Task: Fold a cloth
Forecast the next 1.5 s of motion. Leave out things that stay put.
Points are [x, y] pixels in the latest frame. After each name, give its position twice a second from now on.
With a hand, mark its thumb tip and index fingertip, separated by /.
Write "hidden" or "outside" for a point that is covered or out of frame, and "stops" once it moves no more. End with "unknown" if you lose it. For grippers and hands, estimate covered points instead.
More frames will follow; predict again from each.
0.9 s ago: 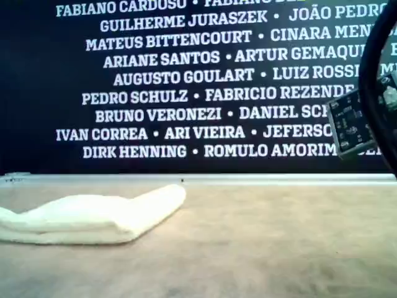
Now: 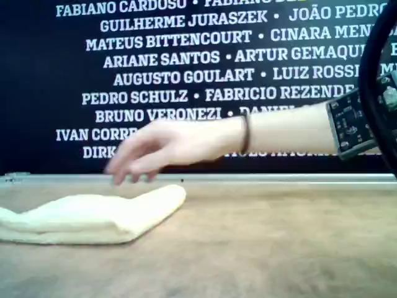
pale yellow cloth: [90, 218] [82, 214] [81, 213] [153, 123]
human hand: [130, 168]/[106, 172] [92, 161]/[84, 169] [79, 183]/[67, 175] [164, 65]/[151, 61]

